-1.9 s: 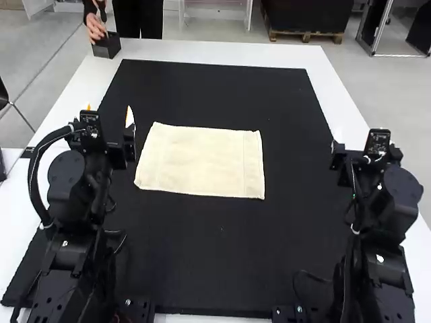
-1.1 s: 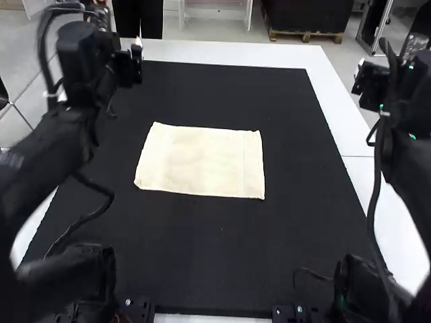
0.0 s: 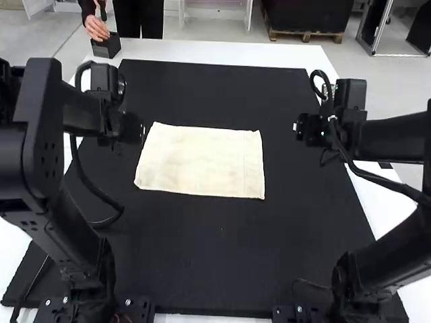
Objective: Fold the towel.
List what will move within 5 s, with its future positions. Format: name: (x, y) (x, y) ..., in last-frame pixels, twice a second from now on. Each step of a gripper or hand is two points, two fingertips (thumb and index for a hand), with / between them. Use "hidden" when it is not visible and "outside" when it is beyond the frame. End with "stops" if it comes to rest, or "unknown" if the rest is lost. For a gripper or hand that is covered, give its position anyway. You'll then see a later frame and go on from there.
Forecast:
black utensil holder: (106, 45) (106, 45) (106, 45) (106, 45) (106, 45) (106, 45) (106, 45) (106, 45) (103, 44) (15, 35) hidden
hand on the left: (107, 30)/(108, 38) (108, 28)/(110, 36) (106, 26)/(110, 33) (104, 19)/(110, 31) (106, 24)/(109, 33) (106, 25)/(107, 37) (102, 24)/(102, 33) (101, 26)/(95, 36) (104, 29)/(100, 36) (9, 15)/(20, 17) outside
robot's left gripper: (113, 127)/(141, 129) (123, 130)/(149, 131) (127, 127)/(151, 129) (129, 124)/(153, 126) (131, 126)/(154, 128) (133, 127)/(155, 130) (135, 129)/(156, 131) (137, 133)/(158, 136) (149, 134)/(149, 134) (150, 133)/(150, 133) (150, 122)/(150, 122)
robot's right gripper: (298, 122)/(324, 120) (279, 127)/(302, 124) (262, 130)/(283, 127) (254, 129)/(274, 126) (250, 139)/(269, 136) (248, 136)/(267, 133) (246, 135)/(265, 132) (247, 136)/(264, 132) (257, 135)/(259, 135) (257, 135)/(257, 135) (256, 138)/(256, 138)

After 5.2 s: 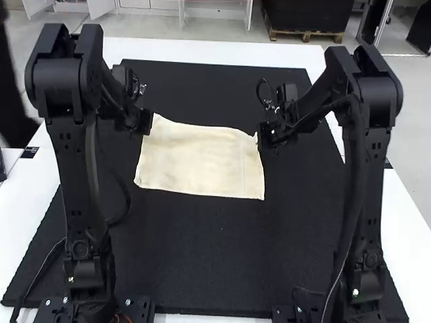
cream towel: (200, 159) (200, 161) (200, 164) (200, 168) (200, 172) (200, 177) stops
robot's left gripper: (148, 125)/(148, 125) (143, 125)/(143, 125) (141, 126)/(141, 126) (140, 131)/(140, 131) (139, 141)/(139, 141) (136, 155)/(136, 155) (124, 160)/(146, 164) (114, 151)/(142, 154) (109, 147)/(137, 149) (109, 142)/(137, 142) (104, 134)/(133, 132)
robot's right gripper: (257, 135)/(257, 135) (262, 129)/(262, 129) (263, 130)/(263, 130) (264, 138)/(264, 138) (265, 150)/(265, 150) (266, 167)/(266, 167) (262, 169)/(269, 168) (256, 177)/(274, 174) (248, 175)/(266, 171) (258, 176)/(258, 176) (258, 177)/(258, 177)

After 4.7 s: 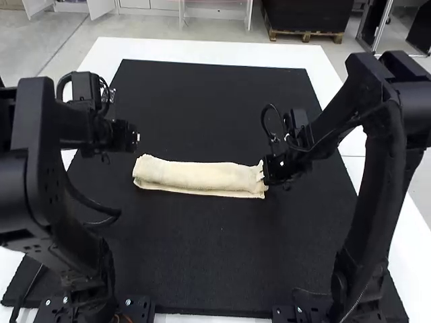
cream towel: (199, 178) (197, 176) (195, 174) (186, 173) (178, 172) (170, 171) (165, 170) stops
robot's left gripper: (107, 135)/(136, 134) (98, 137)/(127, 134) (93, 140)/(123, 136) (92, 137)/(122, 133) (93, 138)/(123, 133) stops
robot's right gripper: (258, 176)/(258, 176) (258, 170)/(258, 170) (244, 152)/(244, 152) (212, 153)/(212, 153) (183, 156)/(183, 156) (164, 151)/(164, 151) (152, 151)/(152, 151) (145, 143)/(148, 141) (142, 148)/(151, 143) (156, 137)/(156, 137) (148, 148)/(148, 148)

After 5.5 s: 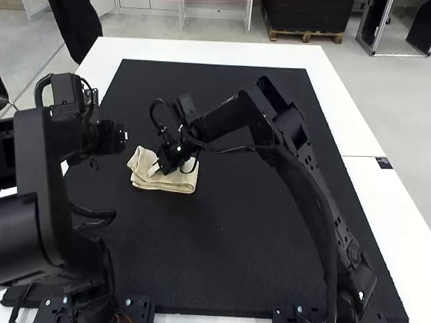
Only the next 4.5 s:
robot's left gripper: (93, 141)/(124, 134) (92, 129)/(123, 122) (103, 71)/(134, 63) (113, 29)/(145, 21) outside outside (75, 28)/(121, 33) (60, 29)/(112, 39) (64, 66)/(109, 71) (68, 92)/(110, 92)
robot's right gripper: (148, 170)/(148, 170) (148, 142)/(148, 142) (169, 27)/(169, 27) outside outside outside (376, 1)/(376, 1) (361, 31)/(398, 22) (348, 85)/(393, 82) (342, 111)/(383, 110)

